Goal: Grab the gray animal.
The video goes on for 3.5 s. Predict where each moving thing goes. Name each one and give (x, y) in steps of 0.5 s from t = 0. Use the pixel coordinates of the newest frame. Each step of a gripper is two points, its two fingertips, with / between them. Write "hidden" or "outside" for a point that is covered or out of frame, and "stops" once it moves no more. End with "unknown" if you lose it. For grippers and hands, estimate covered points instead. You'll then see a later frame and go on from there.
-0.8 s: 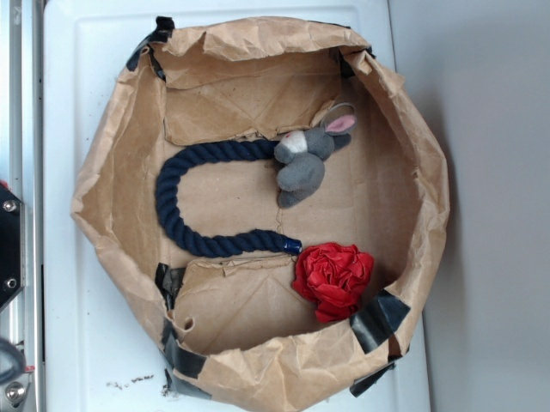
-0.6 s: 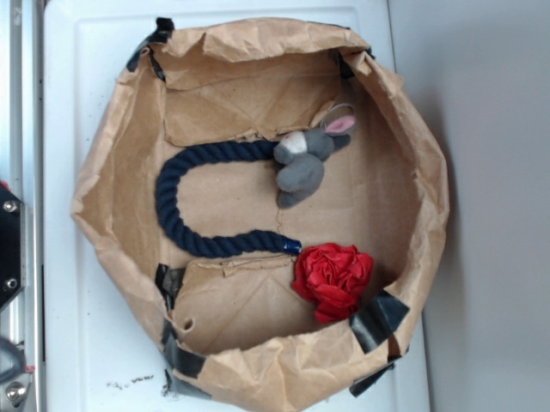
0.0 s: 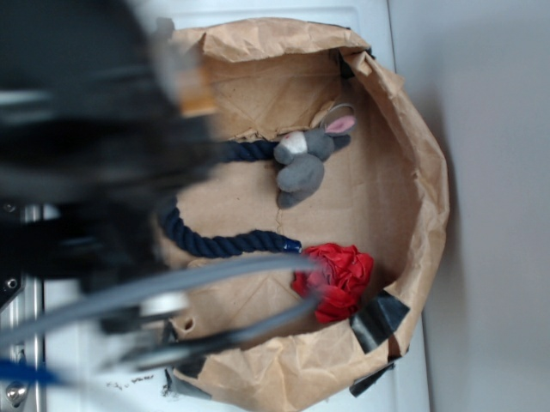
gray plush rabbit: (309, 157) hidden hidden (309, 157) (317, 158) (312, 159) (289, 161) (272, 161)
black robot gripper: (129, 189)/(129, 94) (226, 186)/(226, 97) (292, 182)/(292, 100) (312, 176)/(312, 106) (335, 169)/(334, 124) (331, 160)/(332, 136) (308, 159)/(312, 136) (289, 158)/(296, 136)

